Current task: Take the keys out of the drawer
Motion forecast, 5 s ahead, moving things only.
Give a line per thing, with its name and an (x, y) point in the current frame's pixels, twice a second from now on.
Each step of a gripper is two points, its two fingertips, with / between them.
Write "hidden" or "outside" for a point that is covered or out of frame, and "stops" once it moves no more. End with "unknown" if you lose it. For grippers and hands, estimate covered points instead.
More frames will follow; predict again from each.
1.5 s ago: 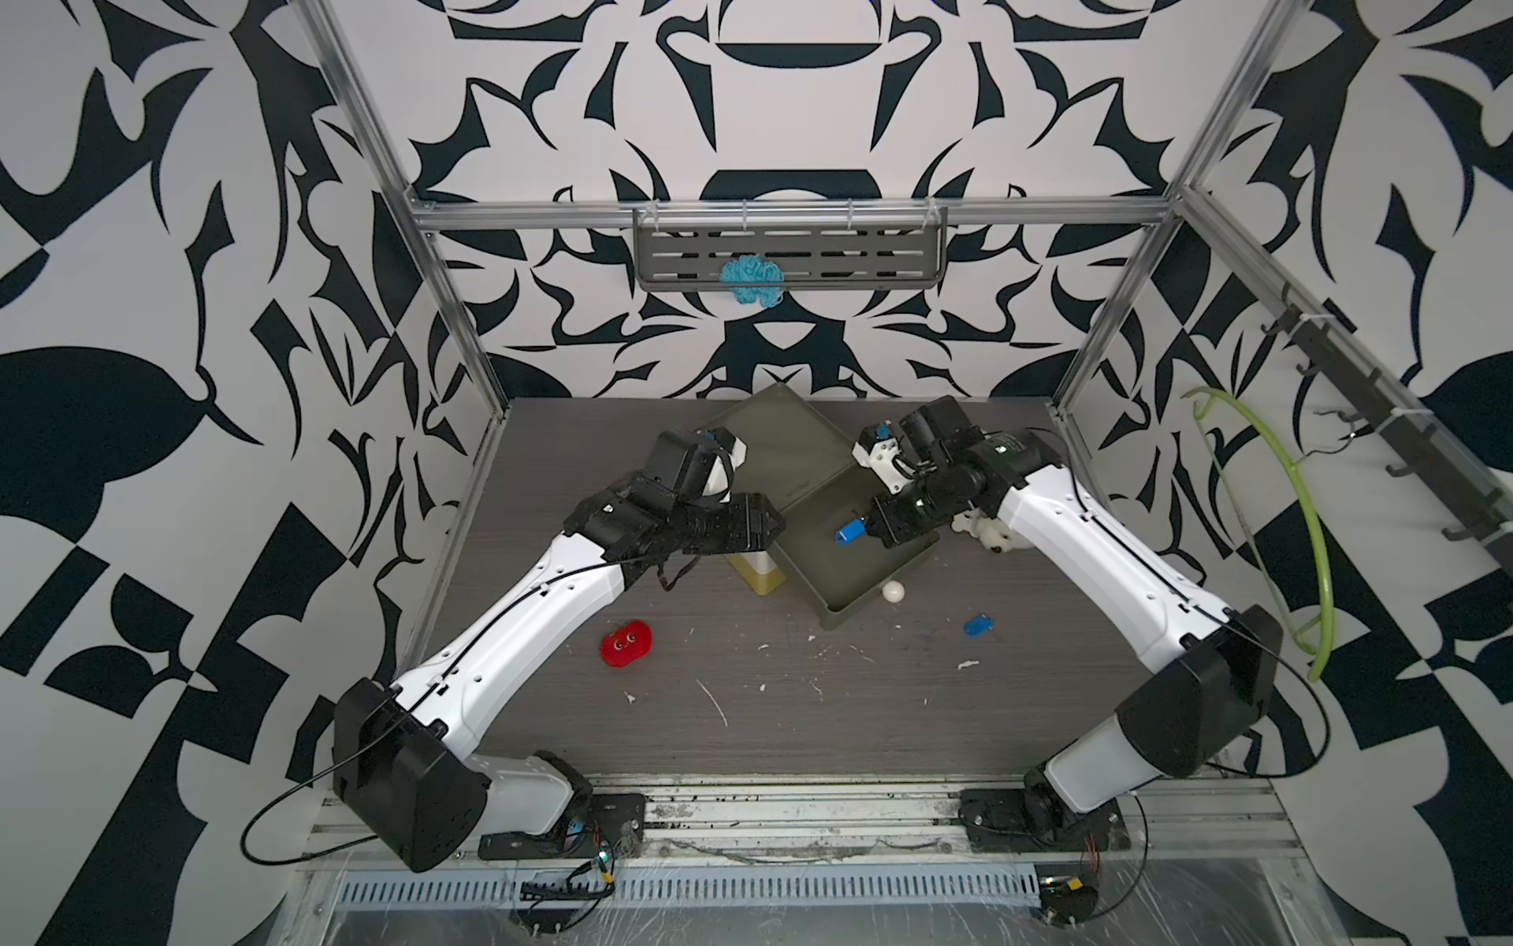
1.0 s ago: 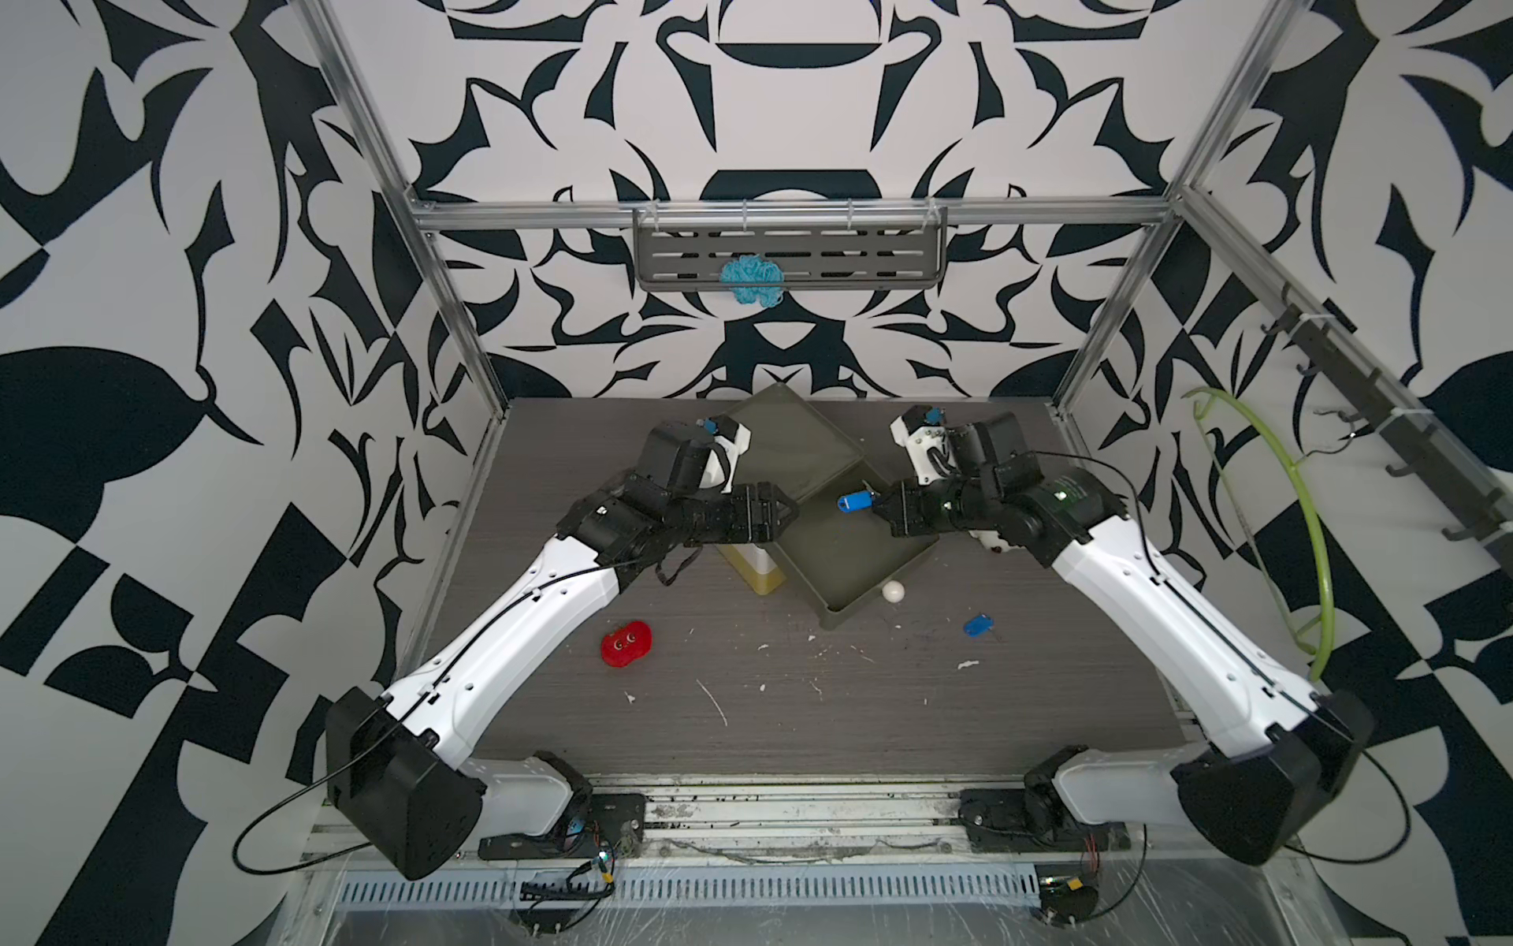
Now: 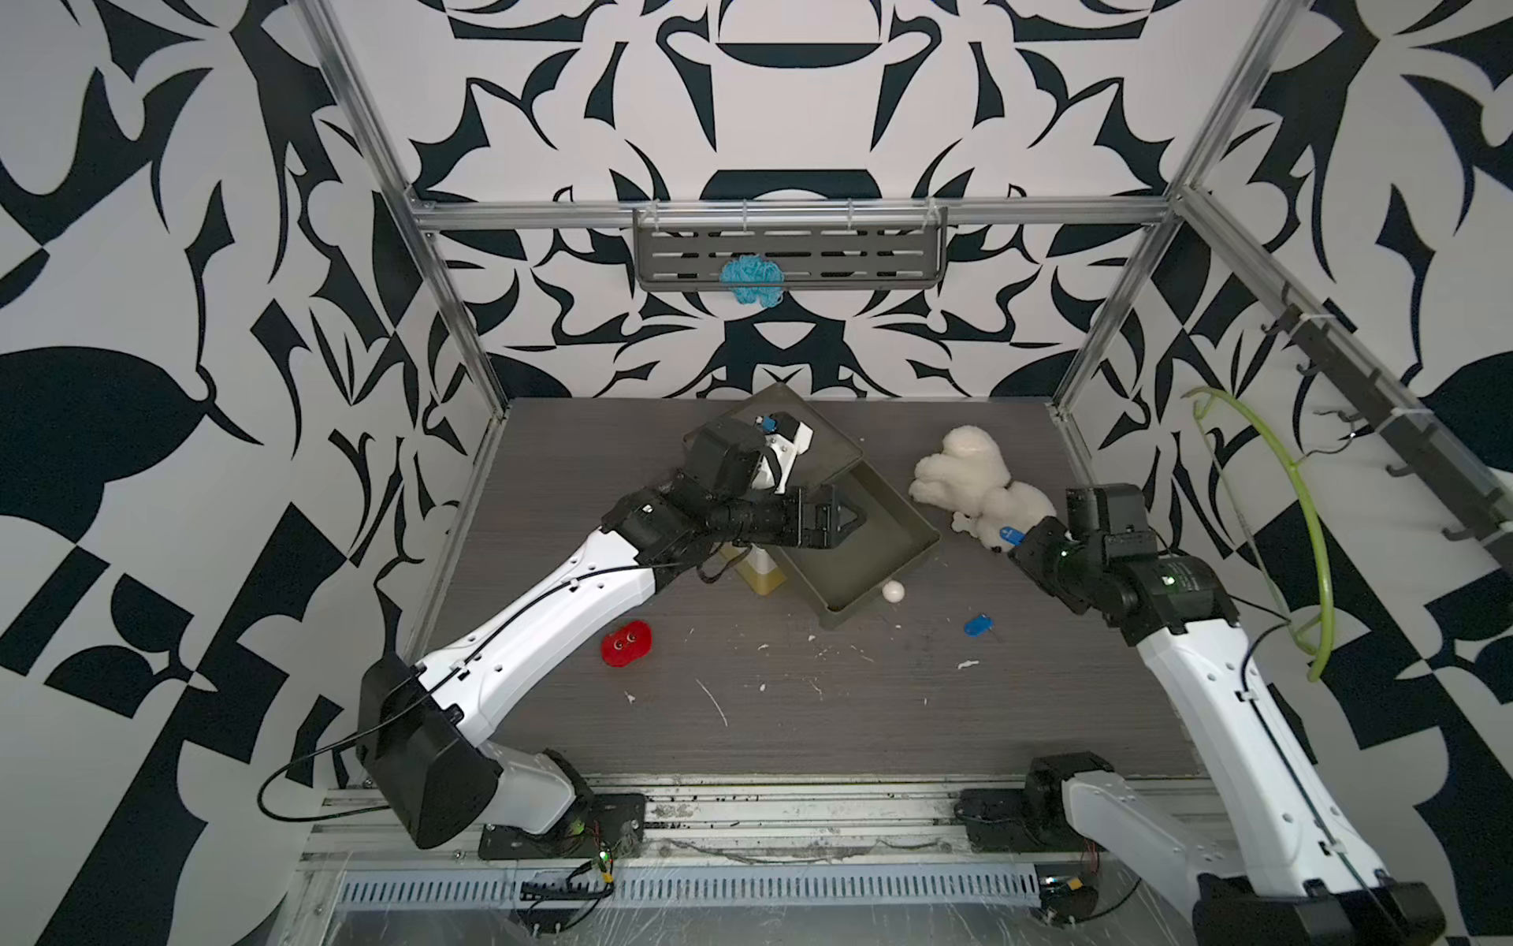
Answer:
key with blue tag: (1014, 537) (1005, 567) (996, 598) (991, 611) (989, 612) (988, 609) (988, 608) (988, 608) (988, 608) (988, 608) hidden
left gripper: (863, 513)/(858, 523) (869, 525)/(863, 534) (875, 537)/(868, 546) (852, 531)/(846, 542) (810, 514)/(805, 526) (801, 511)/(797, 523) (801, 503)/(797, 515) (783, 495)/(779, 508) (767, 484)/(762, 497) (794, 451)/(789, 463) (800, 455)/(796, 467)
right gripper: (1012, 551)/(1017, 542) (1005, 577)/(1008, 567) (998, 602)/(999, 593) (994, 614)/(993, 603) (991, 617)/(989, 603) (996, 623)/(996, 596) (1004, 590)/(1003, 569) (970, 528)/(965, 514) (918, 513)/(908, 496) (937, 572)/(914, 548) (934, 599)/(906, 573)

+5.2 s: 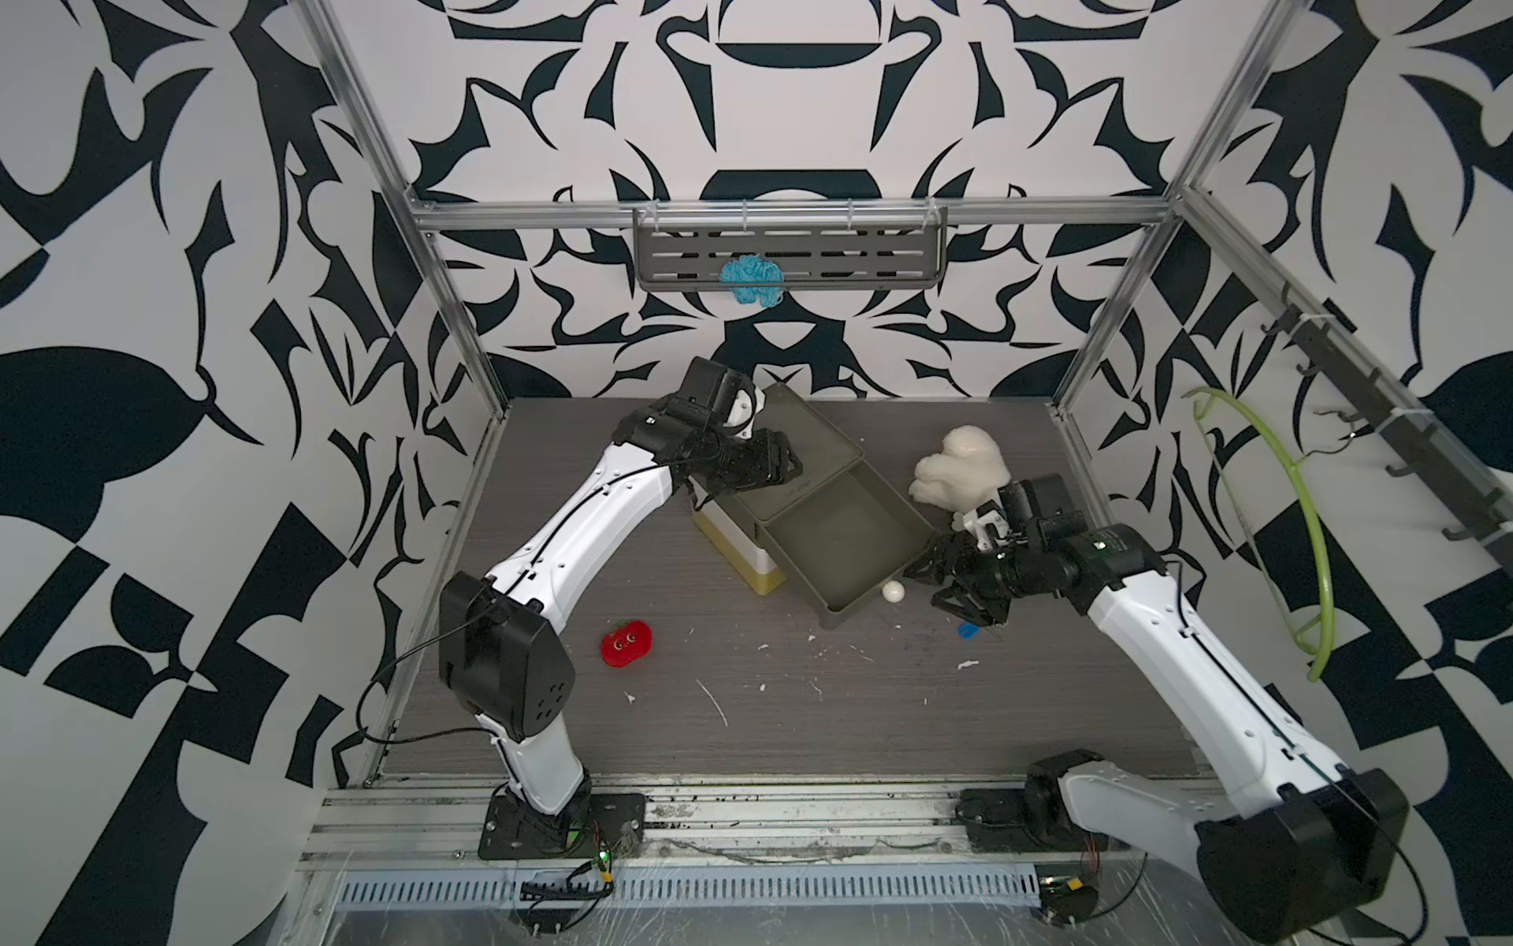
olive drawer with white knob: (851, 542) (853, 539) (847, 530) (830, 515) (806, 494) (785, 478) stops
right gripper: (931, 601)/(903, 575) (928, 599)/(905, 570) (920, 588)/(899, 558) (903, 568)/(881, 539) (882, 542)/(860, 513) (858, 525)/(839, 499) (853, 530)/(835, 504) (870, 561)/(853, 534) (827, 561)/(813, 539) (820, 546)/(809, 532) (820, 544)/(810, 532)

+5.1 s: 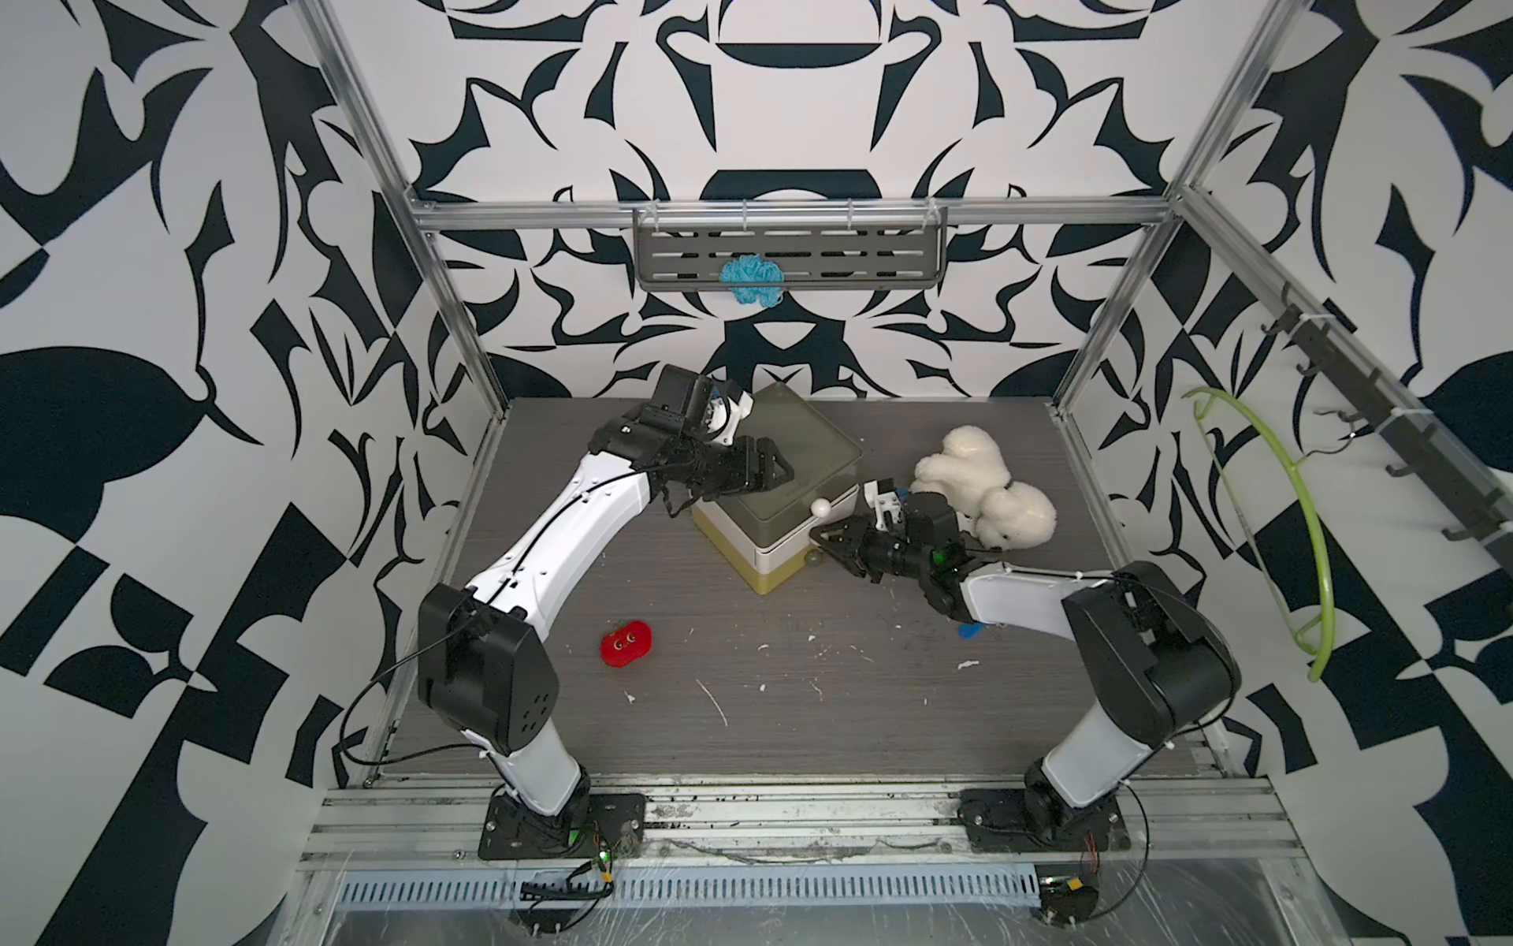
white drawer with yellow knob: (783, 508) (811, 536) (832, 555) (842, 564) stops
key with red tag: hidden (799, 575) (809, 584) (818, 595) stops
key with red tag: hidden (818, 587) (829, 597) (840, 609) stops
left gripper: (794, 468)/(790, 478) (794, 468)/(790, 478) (794, 468)/(790, 478) (787, 471)/(782, 481) (768, 477)/(763, 489) (749, 483)/(745, 497) (726, 532)/(721, 544) stops
right gripper: (820, 544)/(811, 532) (852, 578)/(843, 566) (877, 601)/(868, 589) (884, 607)/(874, 596) (871, 599)/(861, 589) (858, 591)/(849, 582) (844, 608)/(827, 601) (839, 617)/(825, 612) (844, 599)/(830, 595) (849, 582)/(835, 577) (850, 573)/(836, 568)

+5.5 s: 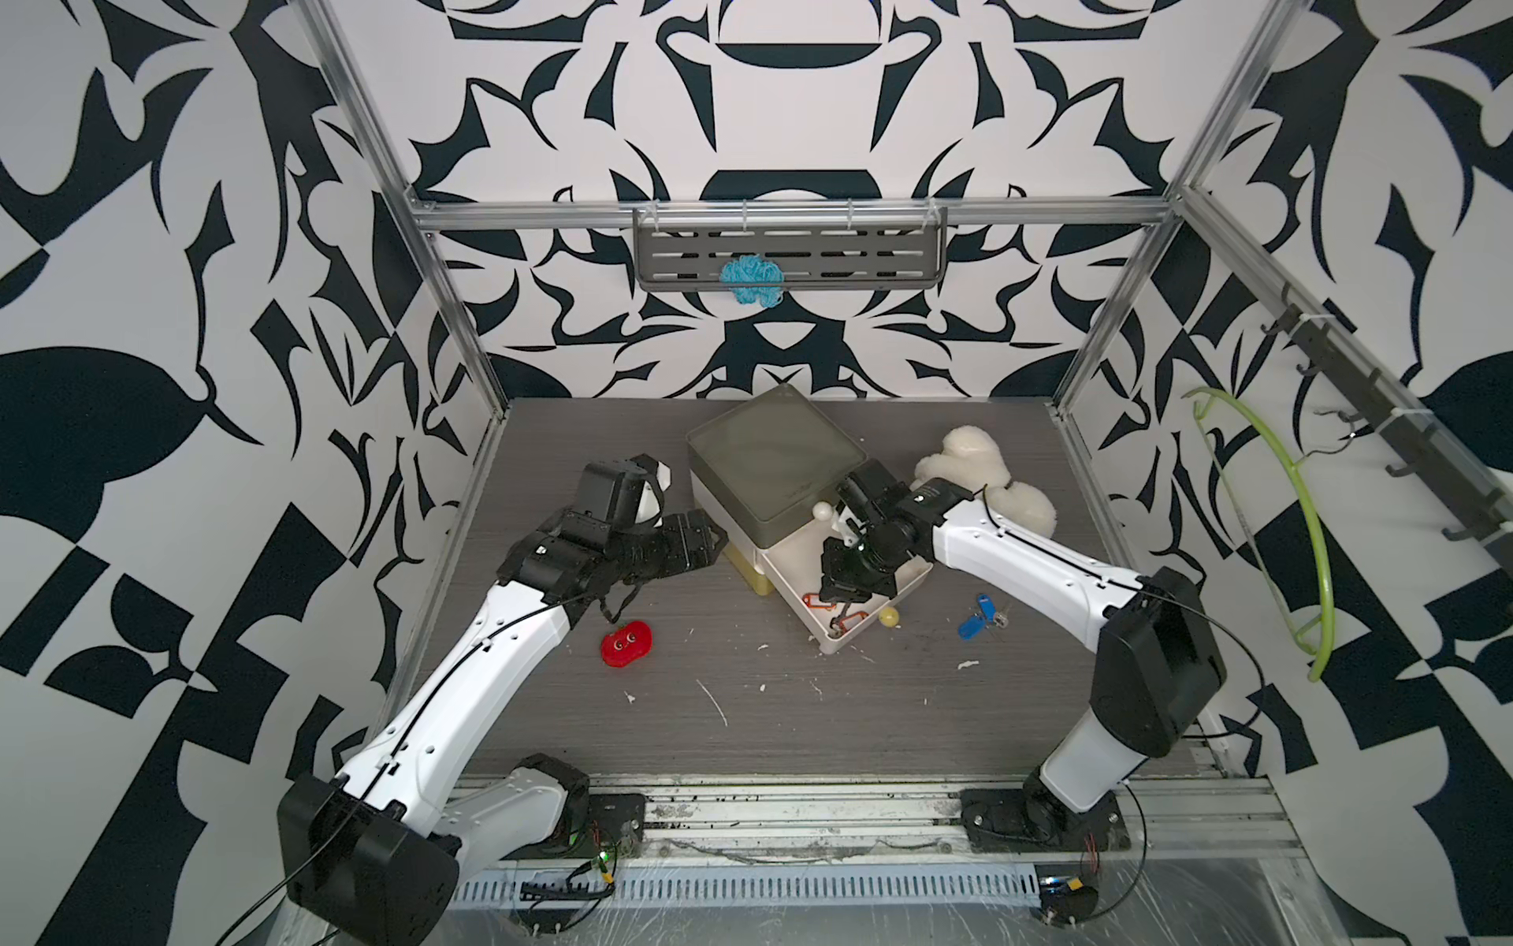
key with red tag: (823, 596) (823, 596) (835, 572) (848, 566) (858, 561) (857, 561) (856, 561) (856, 561) hidden hidden hidden
right gripper: (835, 601)/(820, 596) (837, 613)/(827, 605) (844, 591)/(835, 584) (860, 572)/(850, 564) (871, 559)/(862, 551) (866, 574)/(855, 564) (860, 589)/(849, 577) stops

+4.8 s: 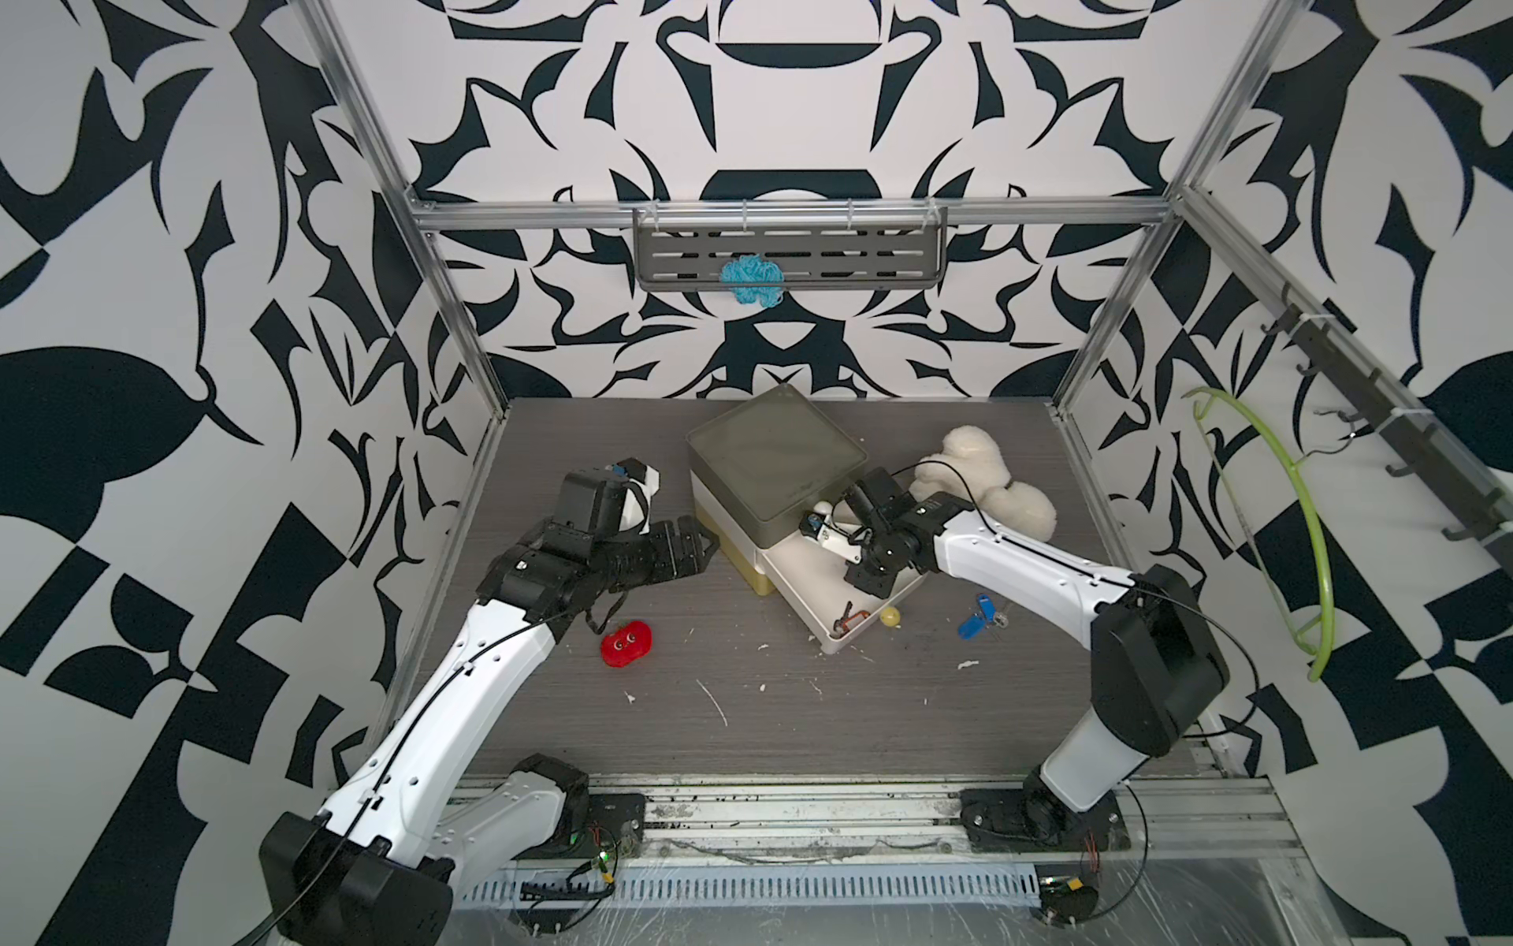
key with red tag: hidden hidden (872, 537) (875, 508) (911, 501) (949, 520) hidden hidden (999, 659) stops
left gripper: (719, 539)/(714, 551) (721, 536)/(717, 547) (726, 530)/(721, 542) (761, 532)/(754, 544) (788, 552)/(781, 563) (776, 564)/(769, 578) (770, 575)/(763, 589) (774, 583)/(767, 597) stops
right gripper: (856, 584)/(844, 575) (863, 573)/(854, 564) (875, 553)/(870, 546) (877, 523)/(872, 516) (911, 514)/(908, 506) (948, 533)/(946, 524) (972, 576)/(968, 567) (987, 624)/(980, 615) (996, 655)/(989, 649) stops

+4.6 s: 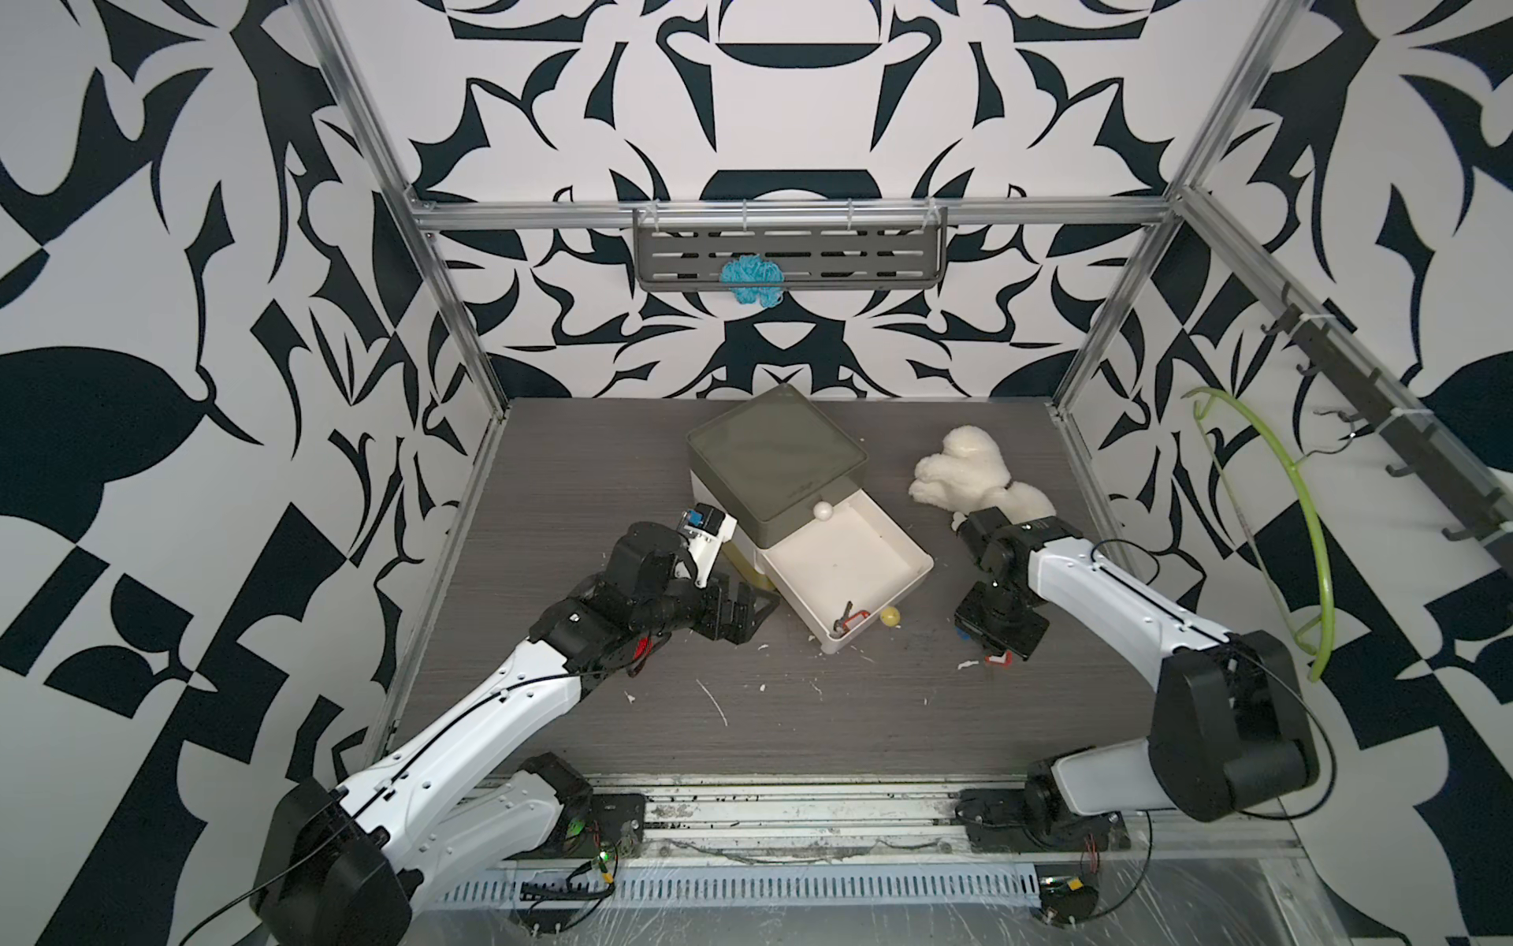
left gripper: (778, 598)/(768, 613) (774, 591)/(765, 607) (771, 587)/(764, 603) (767, 578)/(760, 594) (761, 568)/(754, 582) (760, 568)/(753, 582) (754, 570)/(747, 584) (754, 570)/(747, 584) (749, 568)/(742, 582) (741, 563)/(734, 577) (734, 559)/(727, 573)
right gripper: (995, 653)/(988, 648) (991, 651)/(978, 645) (990, 650)/(968, 640) (979, 632)/(951, 612) (951, 607)/(926, 579) (916, 600)/(892, 574) (911, 588)/(885, 562) (912, 587)/(886, 561) (921, 573)/(897, 551) (882, 586)/(855, 567) (861, 613)/(835, 597)

